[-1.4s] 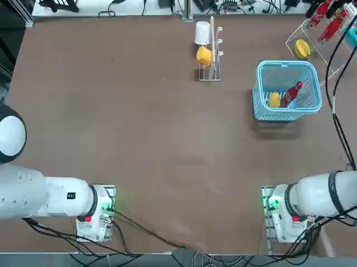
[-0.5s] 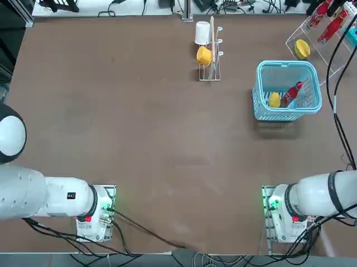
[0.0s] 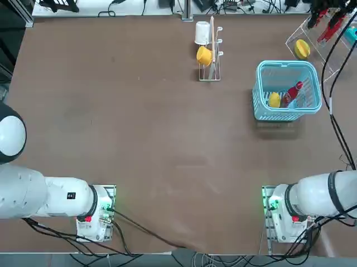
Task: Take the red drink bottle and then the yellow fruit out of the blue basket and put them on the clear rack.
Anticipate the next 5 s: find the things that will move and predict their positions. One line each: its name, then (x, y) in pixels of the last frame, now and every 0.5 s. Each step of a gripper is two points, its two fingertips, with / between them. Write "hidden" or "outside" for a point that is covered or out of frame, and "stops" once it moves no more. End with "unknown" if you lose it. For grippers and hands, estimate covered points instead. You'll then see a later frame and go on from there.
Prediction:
right gripper: (310, 27)/(330, 27) (306, 42)/(325, 43) (303, 58)/(321, 58) (300, 71)/(317, 72) (295, 79)/(311, 80) (292, 83)/(308, 84) (291, 86)/(305, 87) (291, 88)/(304, 89) stops

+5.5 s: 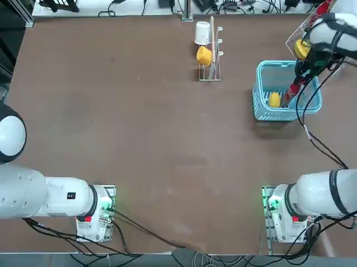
red drink bottle: (292, 91) (309, 64) (321, 46) (334, 40) (342, 42) (345, 42) (345, 43) (344, 46) stops
right gripper: (296, 83)/(303, 84) (314, 53)/(321, 55) (327, 34)/(335, 35) (343, 27)/(350, 28) (351, 30)/(356, 32) outside outside (352, 37)/(356, 38) (350, 39)/(356, 41) (348, 42)/(355, 43) (345, 33)/(356, 34)

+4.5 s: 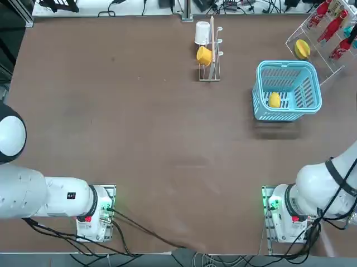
right gripper: (348, 42)/(355, 43) (345, 33)/(356, 34) (342, 24)/(356, 25) (339, 14)/(356, 17) (315, 27)/(335, 27) (299, 50)/(316, 50) (285, 70)/(301, 70) (278, 82)/(293, 82) (273, 92)/(287, 92) (269, 97)/(283, 97) (268, 98)/(281, 100)

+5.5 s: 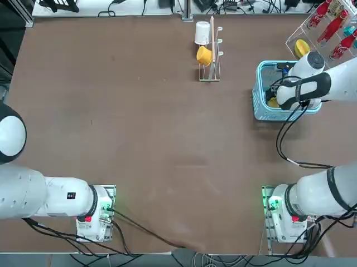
yellow fruit: (273, 101) (273, 101) (280, 91) (293, 72) (305, 56) (313, 51) (322, 46) (327, 44) (324, 51) (322, 56) (322, 57)
right gripper: (267, 100)/(280, 101) (268, 100)/(279, 101) (274, 91)/(286, 91) (286, 72)/(300, 71) (297, 56)/(313, 55) (305, 52)/(321, 49) (313, 47)/(330, 42) (319, 45)/(335, 40) (316, 53)/(331, 48) (315, 58)/(330, 53) (315, 61)/(330, 55)

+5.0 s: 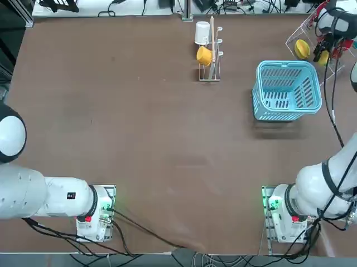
yellow fruit: (322, 57) (322, 60) (321, 63) (321, 65) (320, 67) (319, 68) (319, 71) stops
right gripper: (315, 61)/(330, 55) (313, 63)/(329, 58) (313, 64)/(328, 60) (313, 66)/(327, 62) (312, 67)/(326, 64) (312, 67)/(326, 65) (310, 67)/(327, 65) (312, 58)/(329, 53) (315, 48)/(331, 41) (315, 36)/(332, 29) (315, 21)/(333, 18)

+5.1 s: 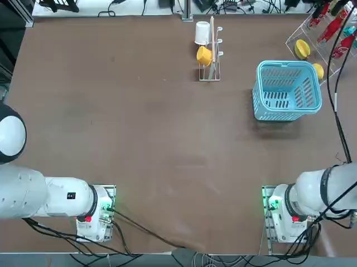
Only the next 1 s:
right gripper: (315, 18)/(333, 16) (312, 9)/(332, 9) (311, 16)/(331, 15)

